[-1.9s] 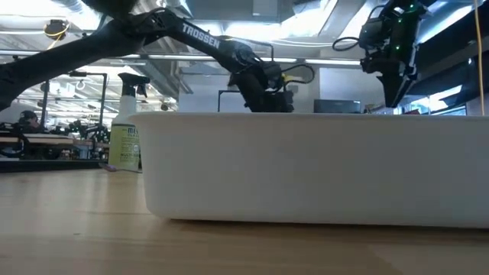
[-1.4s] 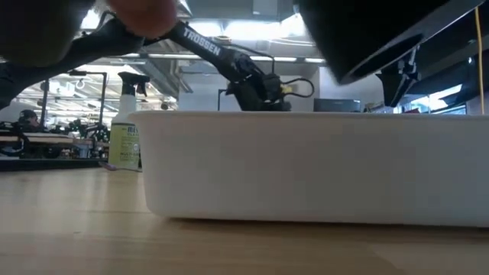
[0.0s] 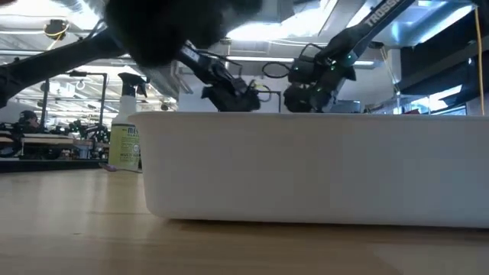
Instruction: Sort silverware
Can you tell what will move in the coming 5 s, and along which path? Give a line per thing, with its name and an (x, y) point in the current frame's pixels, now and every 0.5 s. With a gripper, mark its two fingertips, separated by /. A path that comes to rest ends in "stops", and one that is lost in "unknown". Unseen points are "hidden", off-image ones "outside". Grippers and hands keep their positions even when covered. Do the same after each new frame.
green-handled fork: hidden hidden hidden hidden (325, 87) (334, 71) (348, 44) (329, 41) (331, 44) (322, 40) (313, 37)
robot's left gripper: (260, 144)/(260, 141) (245, 112)/(245, 110) (237, 109)/(236, 106) (242, 108)/(242, 105) (259, 111)/(261, 108) (323, 71)/(328, 64) (328, 50)/(346, 37) (321, 51)/(340, 39) (324, 51)/(340, 41) (334, 47)/(334, 47) (329, 53)/(329, 53)
robot's right gripper: (291, 141)/(295, 147) (280, 166)/(287, 169) (282, 172)/(288, 173) (291, 164)/(291, 164) (309, 103)/(309, 103) (328, 56)/(328, 56) (343, 33)/(343, 33) (324, 25)/(324, 25) (326, 28)/(326, 28) (325, 28)/(325, 28) (336, 18)/(340, 22)

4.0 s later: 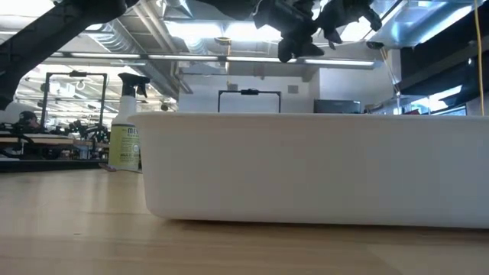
white plastic tray: (316, 168) (316, 168) (316, 168) (316, 168) (316, 168) (316, 168) (316, 168) (316, 168) (306, 168) (276, 168) (274, 168)
green-handled fork: (331, 44) (322, 40) (313, 37) (304, 34) (233, 37) (270, 44) (325, 79) (325, 101) (283, 115) hidden hidden
robot's left gripper: (324, 51)/(340, 41) (334, 47)/(334, 47) (329, 53)/(329, 53) (297, 50)/(297, 50) (232, 2)/(232, 2) outside (250, 85)/(250, 85) (251, 106)/(251, 106) (240, 122)/(243, 112) (213, 112)/(228, 81) (216, 127)/(229, 99)
robot's right gripper: (326, 28)/(326, 28) (325, 28)/(325, 28) (336, 18)/(340, 22) (366, 1)/(377, 10) (378, 8)/(389, 17) (376, 8)/(385, 18) (377, 9)/(385, 19) (381, 14)/(390, 23) stops

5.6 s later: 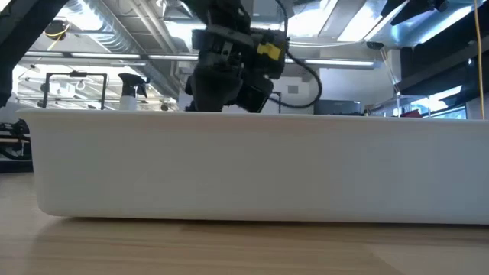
robot's left gripper: (202, 148)/(205, 137) (238, 112)/(241, 115) (207, 117)/(209, 121) (151, 132)/(145, 132) (127, 150)/(119, 149) (123, 167)/(114, 165) (118, 173)/(109, 172) (119, 177)/(110, 176) (116, 177)/(114, 176) (143, 162)/(143, 162) (215, 82)/(215, 82)
robot's right gripper: (382, 15)/(390, 24) (382, 16)/(390, 23) (381, 17)/(388, 24) (380, 20)/(387, 27) (378, 34)/(385, 42) (378, 34)/(385, 42) (377, 35)/(385, 43) (372, 41)/(380, 49) (371, 43)/(379, 50) (370, 42)/(378, 49) (359, 26)/(364, 38)

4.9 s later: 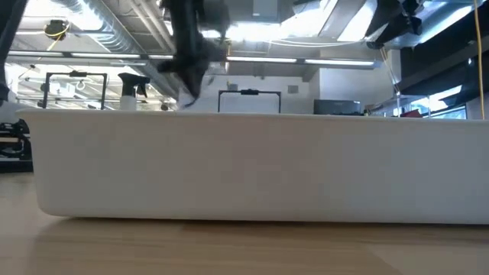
metal spoon: (193, 100) hidden hidden hidden hidden hidden hidden (318, 21) (306, 63) (273, 91) (228, 108)
robot's left gripper: (197, 100)/(197, 100) outside outside outside outside outside outside outside (180, 54)/(187, 53) (129, 110)/(134, 107) (136, 106)/(135, 100)
robot's right gripper: (365, 36)/(372, 46) outside outside outside outside outside outside (328, 5)/(328, 5) (331, 67)/(331, 67) (303, 81)/(303, 81) (241, 100)/(241, 100)

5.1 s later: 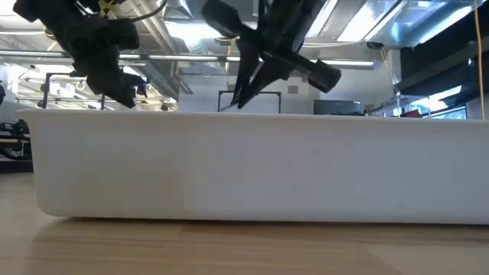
robot's left gripper: (134, 106)/(132, 100) (134, 105)/(130, 98) (140, 102)/(137, 94) (145, 98)/(142, 90) (161, 127)/(154, 122) (183, 145)/(168, 152) (185, 168)/(169, 174) (171, 180)/(160, 182) (103, 175)/(95, 172) (66, 169)/(57, 165) (75, 167)/(67, 162)
robot's right gripper: (237, 106)/(237, 106) (245, 120)/(247, 121) (239, 117)/(256, 126) (251, 115)/(270, 123) (281, 28)/(292, 32) outside outside outside outside outside (256, 13)/(262, 21)

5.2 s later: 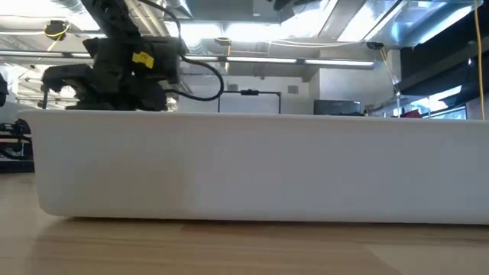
white plastic tray: (261, 167) (261, 167) (261, 167) (261, 167) (271, 168) (341, 171) (351, 171) stops
robot's left gripper: (98, 168)/(91, 164) (174, 149)/(169, 147) (203, 119)/(201, 118) (131, 153)/(131, 153) (166, 169)/(166, 169) (277, 119)/(277, 119) (207, 112)/(207, 112) (126, 135)/(126, 135) (119, 141)/(117, 140) (116, 163)/(106, 159) (121, 164)/(103, 162)
robot's right gripper: (270, 2)/(276, 10) outside outside outside outside outside outside (230, 31)/(235, 40) (176, 100)/(177, 101) (188, 161)/(188, 161) (189, 173)/(189, 173)

